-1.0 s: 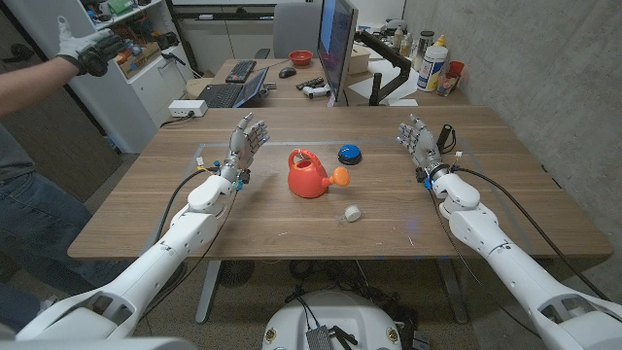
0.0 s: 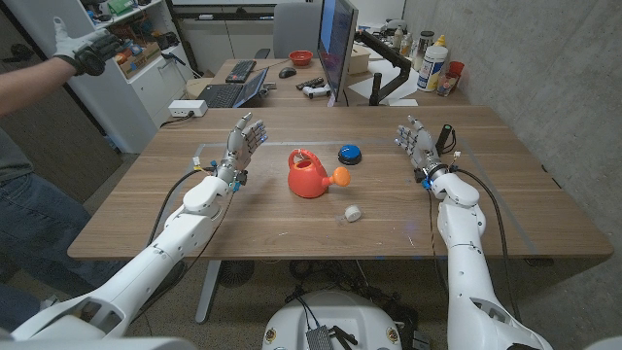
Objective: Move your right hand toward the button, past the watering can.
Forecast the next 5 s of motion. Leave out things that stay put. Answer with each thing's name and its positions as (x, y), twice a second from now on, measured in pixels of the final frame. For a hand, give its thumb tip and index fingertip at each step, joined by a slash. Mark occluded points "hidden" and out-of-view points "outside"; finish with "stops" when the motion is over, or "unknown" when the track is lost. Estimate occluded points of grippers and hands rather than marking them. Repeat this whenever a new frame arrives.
right robot hand: (409, 117)/(399, 126) (405, 118)/(396, 127) (402, 118)/(394, 127) (398, 116)/(392, 126) (394, 115)/(389, 124) (389, 115)/(386, 122) (384, 115)/(383, 122) (378, 114)/(380, 121) (373, 114)/(378, 121) (368, 116)/(376, 121) (363, 118)/(371, 121)
gloved human hand: (56, 18)/(107, 31) (53, 17)/(103, 27) (51, 16)/(98, 24) (43, 14)/(91, 19) (39, 15)/(86, 16) (34, 16)/(80, 15) (27, 17)/(73, 12) (18, 18)/(64, 9) (14, 21)/(57, 7) (11, 24)/(48, 5) (7, 27)/(42, 5)

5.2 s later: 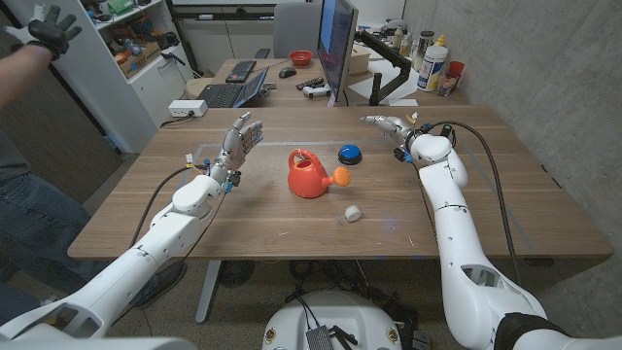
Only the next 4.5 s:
left robot hand: (249, 114)/(260, 122) (250, 114)/(260, 122) (248, 114)/(259, 122) (247, 113)/(258, 122) (243, 111)/(255, 120) (240, 108)/(252, 118) (238, 107)/(250, 117) (235, 107)/(248, 116) (231, 105)/(246, 115) (226, 107)/(242, 116)
right robot hand: (361, 119)/(368, 122) (358, 122)/(363, 122) (354, 122)/(360, 122) (348, 123)/(354, 122) (342, 126)/(347, 122) (336, 129)/(340, 124) (331, 134)/(336, 127) (326, 138)/(332, 131) (325, 144)/(329, 136) (325, 148)/(329, 140)
gloved human hand: (5, 29)/(39, 5) (2, 31)/(35, 7) (0, 33)/(27, 7) (0, 36)/(17, 5) (0, 40)/(9, 8) (0, 44)/(3, 13) (0, 46)/(5, 17) (0, 46)/(9, 21) (0, 46)/(12, 26) (0, 48)/(12, 28)

